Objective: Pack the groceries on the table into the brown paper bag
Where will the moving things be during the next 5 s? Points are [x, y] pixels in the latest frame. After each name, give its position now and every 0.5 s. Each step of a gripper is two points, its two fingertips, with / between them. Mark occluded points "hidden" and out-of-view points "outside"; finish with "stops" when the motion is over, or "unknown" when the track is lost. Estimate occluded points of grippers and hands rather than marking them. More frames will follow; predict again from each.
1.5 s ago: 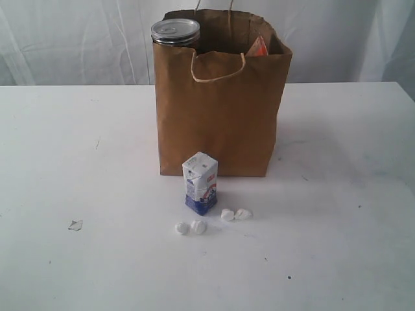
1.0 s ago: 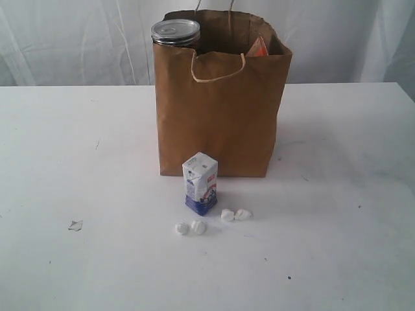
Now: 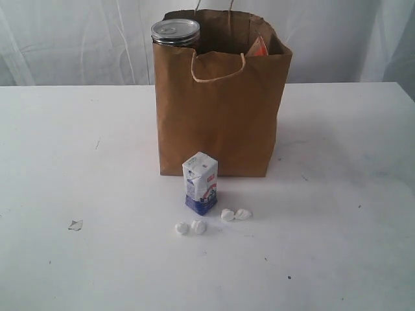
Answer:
robot's left gripper: outside outside outside outside outside [13, 159]/[16, 158] [63, 204]/[65, 203] [99, 161]/[101, 162] [144, 180]/[170, 207] [183, 165]/[211, 199] [194, 153]/[221, 186]

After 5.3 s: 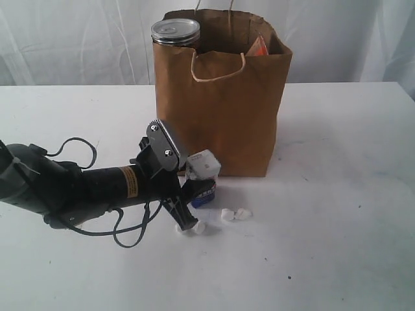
white and blue milk carton: [202, 179] [204, 152] [176, 119] [161, 70] [146, 21] [168, 7] [214, 17] [227, 19] hidden hidden hidden
robot's left gripper: [199, 162]/[215, 184] [200, 136]/[218, 158] [170, 102]/[193, 122] [152, 62]/[178, 84] outside outside outside outside/[232, 2] [204, 1]/[243, 1] [203, 1]/[244, 1] outside/[243, 8]

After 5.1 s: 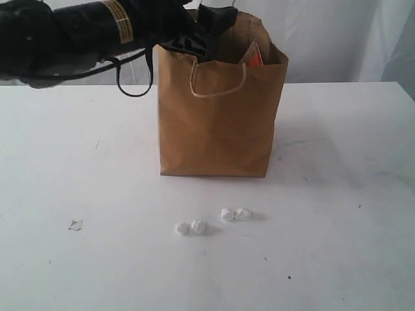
robot's left gripper: outside/[234, 9] [111, 12]/[116, 13] [74, 21]/[77, 21] [116, 116]/[118, 117] [101, 150]/[103, 151] [151, 184]/[153, 186] [157, 203]/[163, 210] [170, 206]/[189, 241] [178, 202]/[195, 235] [187, 228]/[191, 237] [201, 171]/[204, 178]

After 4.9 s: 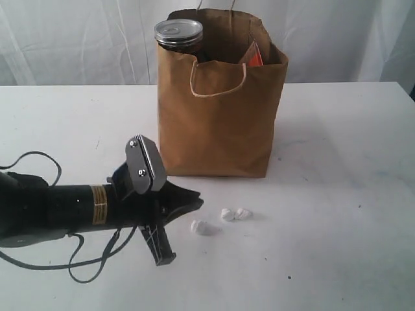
robot's left gripper: [199, 194]/[203, 201] [179, 42]/[186, 45] [192, 3]/[199, 5] [201, 16]/[208, 19] [200, 21]/[232, 33] [197, 20]/[229, 31] [122, 34]/[125, 35] [98, 51]/[101, 51] [98, 116]/[101, 116] [105, 157]/[107, 158] [98, 138]/[133, 172]

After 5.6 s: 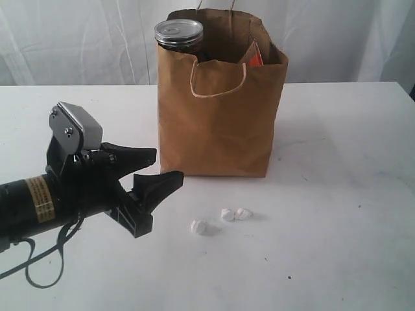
small white garlic bulb: [199, 227] [199, 227] [199, 227] [199, 227] [199, 227] [200, 226] [203, 212] [206, 178] [209, 124] [185, 39] [194, 10]
robot's left gripper: [157, 156]/[185, 175] [168, 165]/[194, 187] [185, 214]/[199, 235] [191, 214]/[205, 241] [198, 203]/[211, 232] [201, 217]/[205, 229] [203, 220]/[204, 223] [208, 172]/[210, 175] [207, 115]/[208, 119] [148, 1]/[151, 2] outside

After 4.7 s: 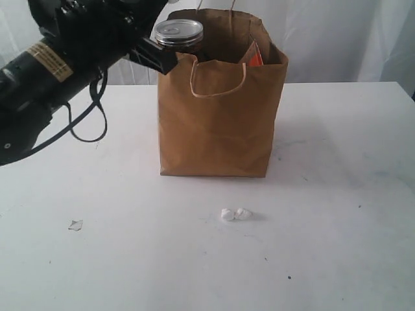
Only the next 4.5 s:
small white garlic bulb: [172, 1] [213, 18] hidden hidden hidden hidden hidden hidden hidden hidden
robot's left gripper: outside [210, 11]/[212, 12] [213, 25]/[216, 27] [202, 24]/[228, 36] [177, 11]/[207, 23] [121, 61]/[153, 78] [166, 167]/[186, 193] [235, 196]/[247, 228] [229, 197]/[241, 224] [229, 208]/[233, 215]

